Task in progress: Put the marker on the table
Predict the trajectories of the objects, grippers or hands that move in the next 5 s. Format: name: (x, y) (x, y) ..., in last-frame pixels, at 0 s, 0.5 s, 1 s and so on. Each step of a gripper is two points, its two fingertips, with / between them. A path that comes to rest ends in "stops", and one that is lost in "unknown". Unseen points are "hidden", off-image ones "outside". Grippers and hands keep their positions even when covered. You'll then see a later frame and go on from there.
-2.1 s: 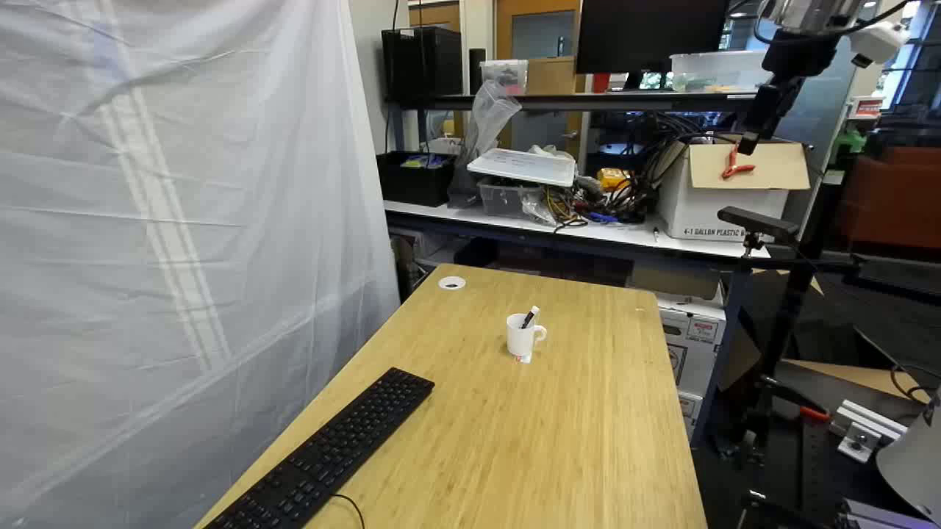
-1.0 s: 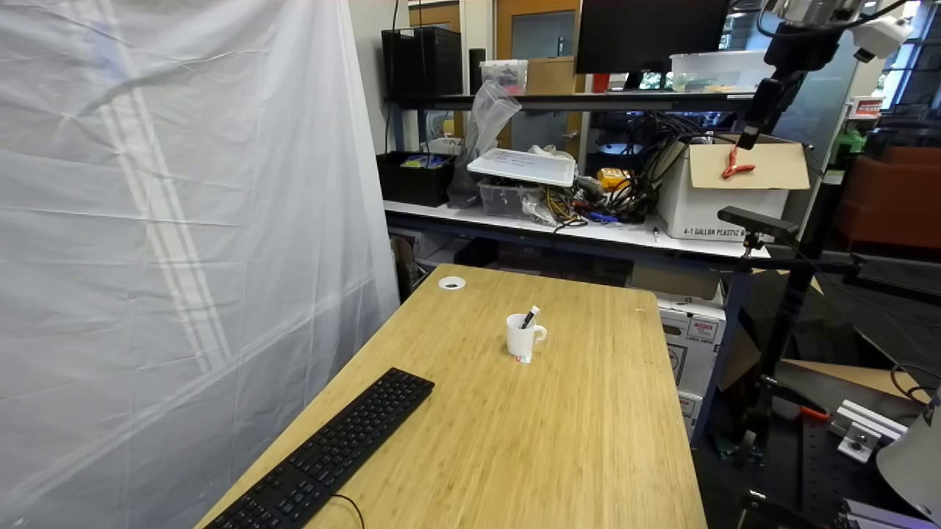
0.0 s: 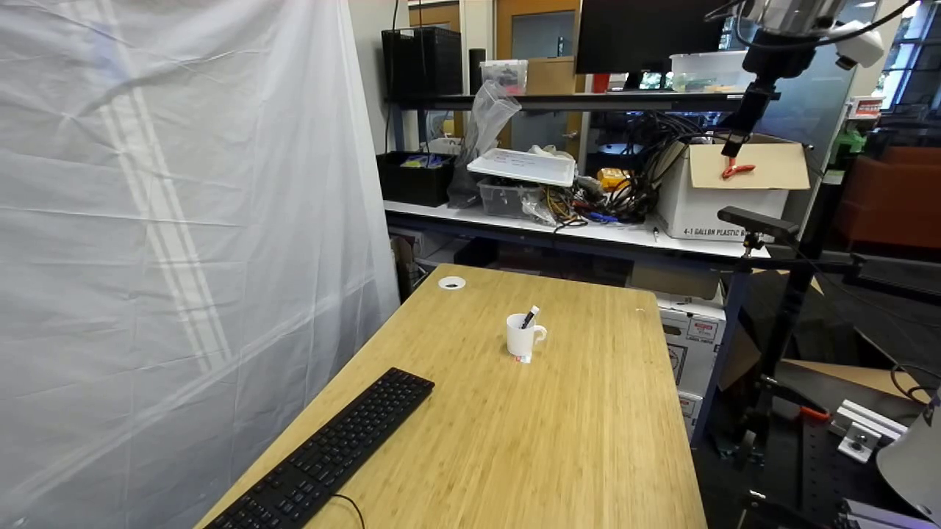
gripper: (738, 135)/(729, 153) (687, 161)/(689, 183) (606, 181)/(609, 204) (569, 199)/(573, 222) (574, 221)/(583, 244) (564, 223)/(573, 247) (563, 223)/(572, 246) (557, 229)/(567, 252) (533, 265)/(548, 286) (531, 284)/(553, 301) (534, 282)/(556, 297)

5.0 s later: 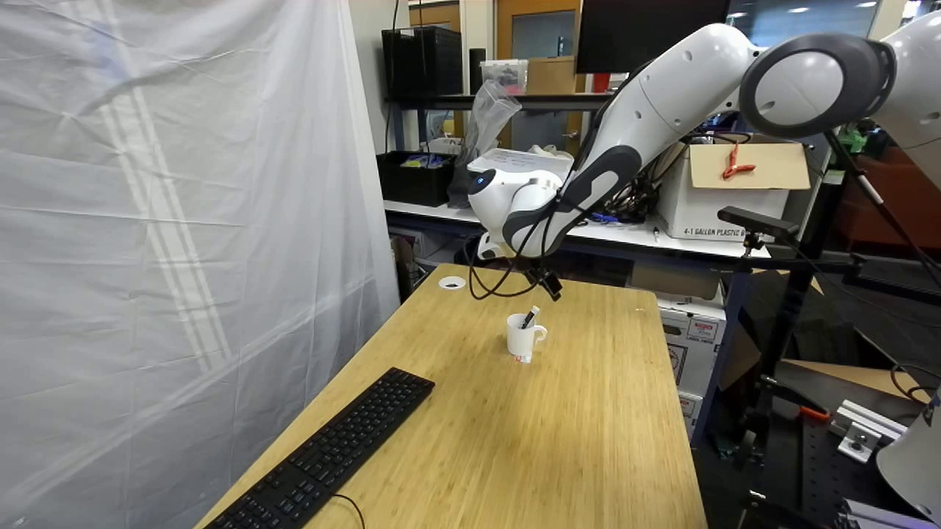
black and white marker: (523, 326) (523, 326) (523, 326) (523, 326) (523, 326) (521, 323) (518, 320) (512, 305) (504, 285) (484, 280) (466, 286)
gripper: (534, 282)/(556, 297) (527, 289)/(548, 304) (521, 299)/(542, 314) (524, 306)/(545, 321) (525, 306)/(542, 318) (529, 309)/(536, 314) (527, 305)/(532, 308) (532, 275)/(537, 278) (524, 263)/(527, 267) (497, 262)/(499, 267) (479, 279)/(481, 285)

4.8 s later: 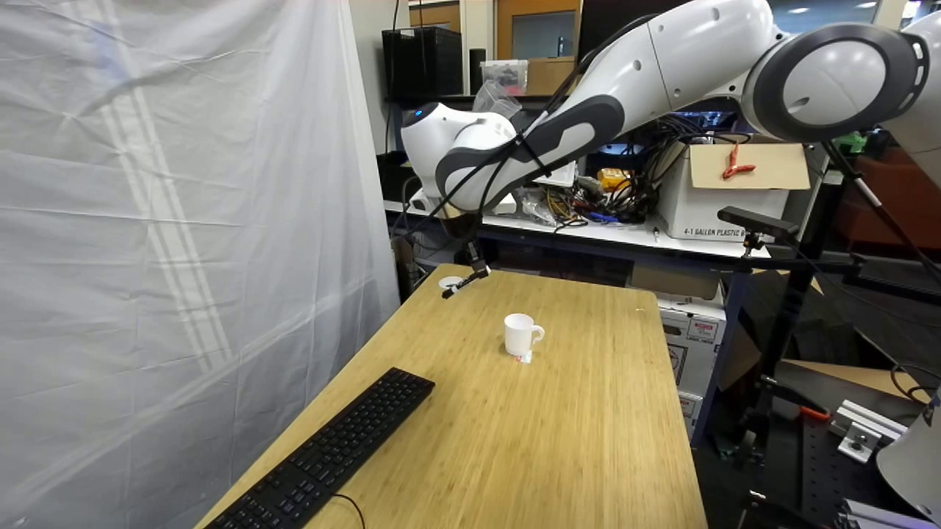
black and white marker: (466, 282) (466, 292) (466, 295) (462, 323) (468, 348) (491, 373) (503, 387) (505, 397) stops
gripper: (481, 269)/(483, 274) (482, 284)/(484, 290) (483, 283)/(485, 288) (479, 305)/(482, 311) (484, 336)/(487, 342) (511, 357)/(513, 364) (522, 379)/(524, 387) (520, 376)/(522, 386) (517, 365)/(524, 392) stops

